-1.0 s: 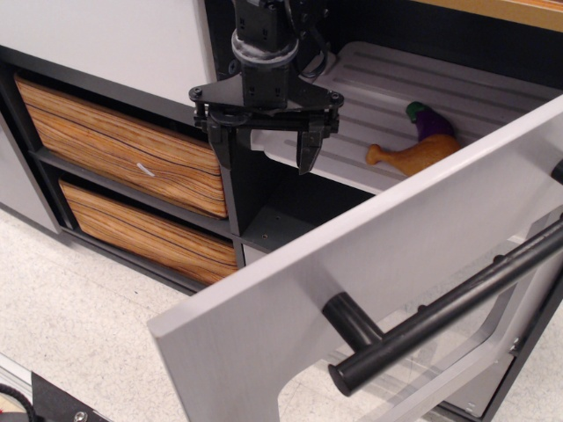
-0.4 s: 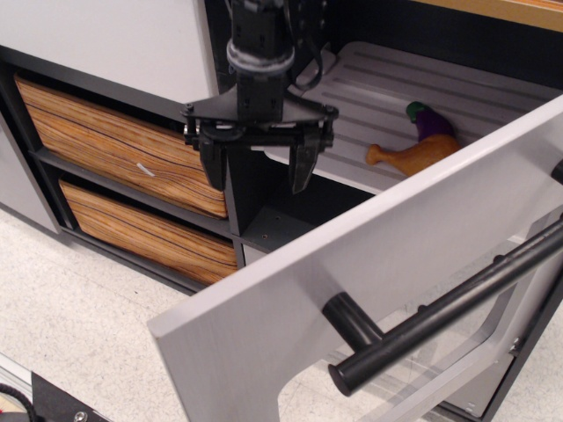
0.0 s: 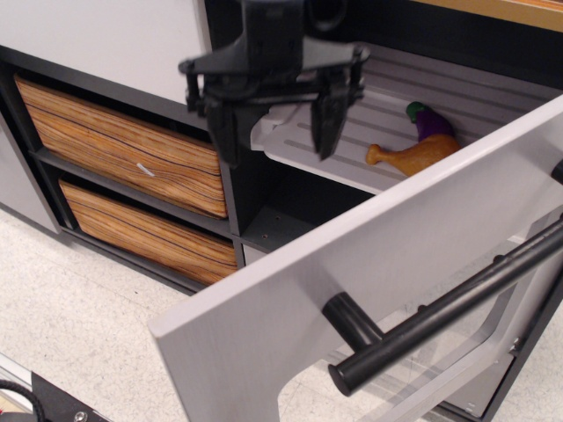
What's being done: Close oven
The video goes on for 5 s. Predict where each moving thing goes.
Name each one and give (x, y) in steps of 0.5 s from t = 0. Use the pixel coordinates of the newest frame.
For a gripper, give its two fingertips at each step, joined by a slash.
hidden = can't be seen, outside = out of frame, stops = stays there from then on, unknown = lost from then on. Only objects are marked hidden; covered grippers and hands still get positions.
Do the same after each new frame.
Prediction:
grey oven door with black handle: (378, 303) (378, 303) (378, 303) (378, 303) (378, 303) (349, 241) (349, 190) (357, 176) (365, 167) (387, 156) (387, 156)
black robot gripper: (231, 166)/(324, 159) (268, 139)/(379, 125) (330, 141)/(461, 115) (419, 202)/(546, 177) (408, 312)/(533, 280) (332, 200)/(439, 165) (289, 205)/(403, 177) (304, 266)/(404, 255) (322, 253)/(411, 245) (317, 225)/(397, 217) (312, 228)/(392, 221)

